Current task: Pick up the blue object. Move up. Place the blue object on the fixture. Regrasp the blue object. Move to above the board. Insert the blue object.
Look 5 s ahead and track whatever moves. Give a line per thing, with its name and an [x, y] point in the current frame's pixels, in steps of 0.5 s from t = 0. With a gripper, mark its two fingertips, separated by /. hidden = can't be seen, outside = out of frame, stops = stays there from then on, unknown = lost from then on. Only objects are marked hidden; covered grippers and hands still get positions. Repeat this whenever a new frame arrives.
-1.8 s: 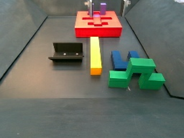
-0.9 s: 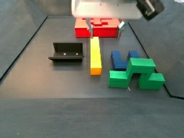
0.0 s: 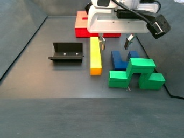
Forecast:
blue U-shaped block: [126, 62] [126, 62] [126, 62] [126, 62] [127, 62] [128, 61] [128, 61] [128, 60] [125, 52] [121, 39] [116, 26]
gripper: [103, 48]/[124, 48] [104, 51]/[124, 51] [104, 53]/[124, 54] [105, 56]/[125, 57] [106, 56]/[125, 57] [111, 56]/[120, 57] [111, 56]/[120, 56] [112, 55]/[120, 55] [111, 52]/[120, 52] [111, 42]/[120, 42] [99, 24]/[109, 24]

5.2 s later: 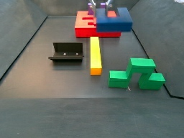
blue U-shaped block: [114, 21] [103, 20] [94, 24] [86, 23] [79, 23] [74, 27] [68, 35] [65, 46] [66, 46] stops
gripper: [94, 16]/[105, 16] [85, 11]/[95, 12] [77, 18]/[87, 18] [70, 15]/[80, 16] [64, 12]/[74, 13] [58, 16]/[68, 16] [52, 23]/[63, 24] [51, 32]/[60, 34] [52, 33]/[62, 35] [53, 34]/[62, 36] [44, 35]/[66, 37]

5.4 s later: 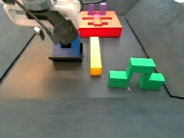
blue U-shaped block: [66, 45] [66, 45] [66, 45] [66, 45] [66, 45] [66, 45] [66, 45] [66, 45] [66, 45] [67, 44] [65, 34]
gripper: [43, 38]/[64, 40] [39, 36]/[62, 38] [41, 35]/[63, 36] [41, 32]/[63, 33] [43, 37]/[64, 38] [44, 39]/[65, 40] [46, 40]/[67, 41] [52, 40]/[62, 40] [53, 39]/[62, 40] [54, 39]/[63, 39] [54, 38]/[63, 38]

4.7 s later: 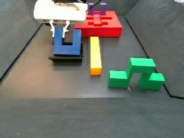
blue U-shaped block: [68, 43] [63, 27] [57, 1] hidden hidden hidden hidden [95, 0] [95, 2] [96, 7] [98, 13]
gripper: [54, 38]/[63, 38] [49, 24]/[59, 24] outside outside outside outside outside outside outside [82, 1]/[91, 2] [85, 7]/[93, 8]

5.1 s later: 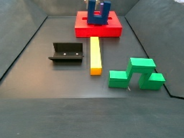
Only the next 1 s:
blue U-shaped block: [99, 14] [99, 17] [99, 21]
gripper: [86, 7]/[94, 8] [88, 11]/[95, 12] [87, 17]/[95, 18]

